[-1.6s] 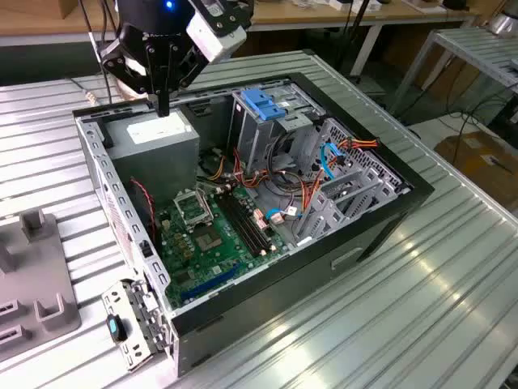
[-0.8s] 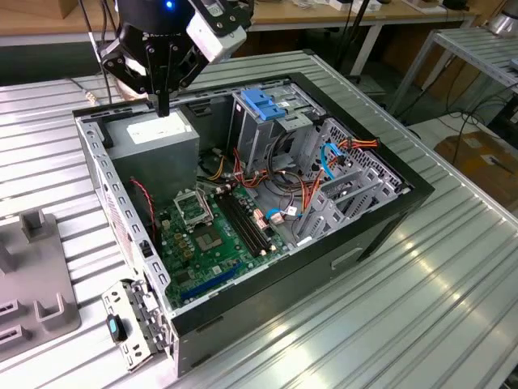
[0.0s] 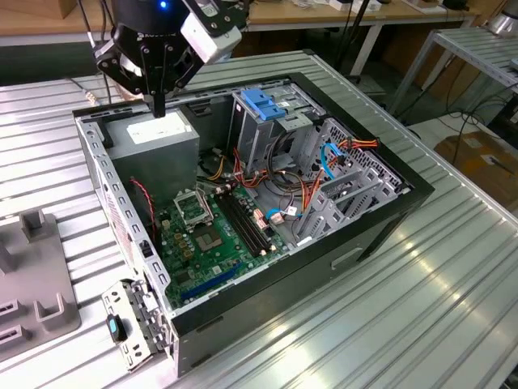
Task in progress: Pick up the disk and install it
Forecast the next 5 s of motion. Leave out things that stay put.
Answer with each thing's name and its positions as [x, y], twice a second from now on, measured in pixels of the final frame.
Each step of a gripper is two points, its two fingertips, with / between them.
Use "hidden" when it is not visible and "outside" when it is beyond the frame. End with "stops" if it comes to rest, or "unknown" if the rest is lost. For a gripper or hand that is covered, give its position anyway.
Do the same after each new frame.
gripper: [163, 118]/[163, 118] [160, 118]/[160, 118] [160, 118]/[160, 118] [158, 119]/[158, 119] [156, 119]/[156, 119] [155, 119]/[155, 119] [155, 119]/[155, 119] [155, 119]/[154, 120] [150, 121]/[150, 121] [147, 121]/[146, 121] [144, 122]/[144, 122]

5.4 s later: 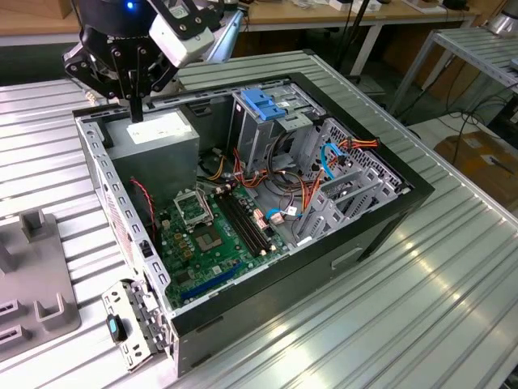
gripper: [141, 123]/[140, 123] [139, 123]/[138, 123] [137, 124]/[137, 124] [137, 124]/[136, 124] [137, 124]/[136, 124] [136, 124]/[136, 124] [131, 125]/[131, 125] [127, 126]/[127, 126] [126, 126]/[126, 126] [125, 126]/[124, 127] [122, 127]/[121, 127]

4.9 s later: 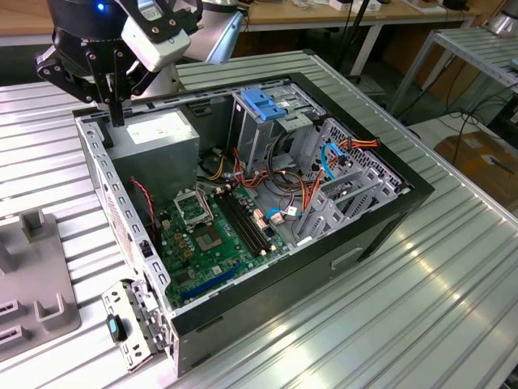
gripper: [122, 127]/[121, 127] [121, 127]/[121, 127] [120, 128]/[120, 128] [115, 129]/[115, 129] [107, 131]/[106, 131] [103, 132]/[102, 132] [101, 132]/[101, 132] [100, 133]/[100, 133] [100, 133]/[100, 133] [99, 133]/[98, 133] [94, 134]/[94, 134]

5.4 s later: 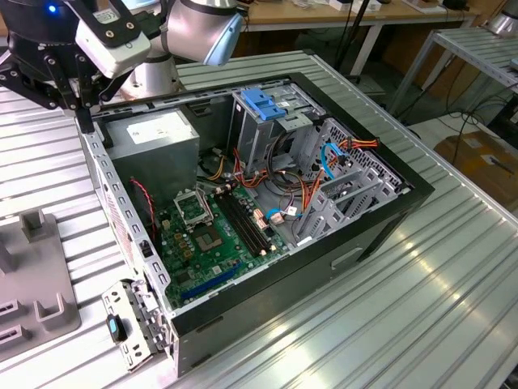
gripper: [93, 134]/[92, 134] [92, 134]/[92, 134] [92, 134]/[92, 134] [91, 135]/[91, 135] [88, 135]/[87, 136] [85, 136]/[85, 136] [83, 136]/[83, 136] [82, 137]/[81, 137] [80, 137]/[79, 137] [77, 138]/[76, 138] [73, 139]/[72, 139]

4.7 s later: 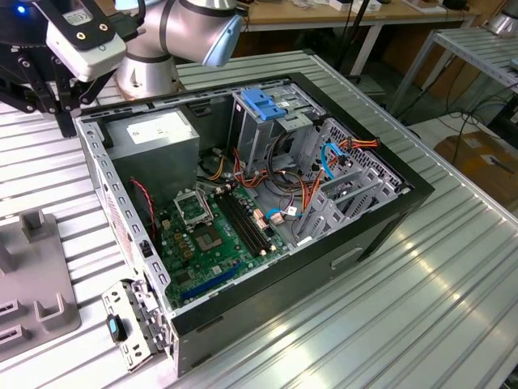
gripper: [75, 138]/[74, 138] [71, 139]/[70, 140] [67, 140]/[66, 140] [61, 141]/[61, 142] [57, 142]/[57, 142] [52, 144]/[51, 144] [42, 146]/[41, 146] [31, 149]/[30, 149] [21, 151]/[21, 151] [11, 153]/[10, 153] outside

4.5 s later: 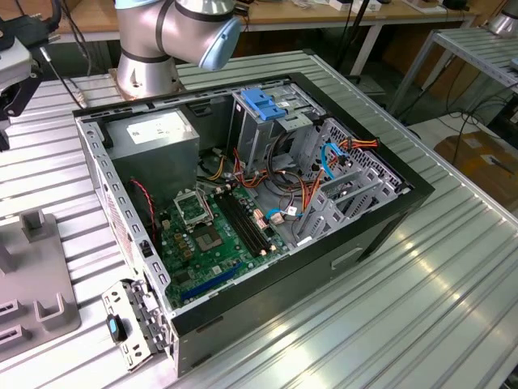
gripper: [11, 153]/[10, 153] outside outside outside outside outside outside outside outside stops

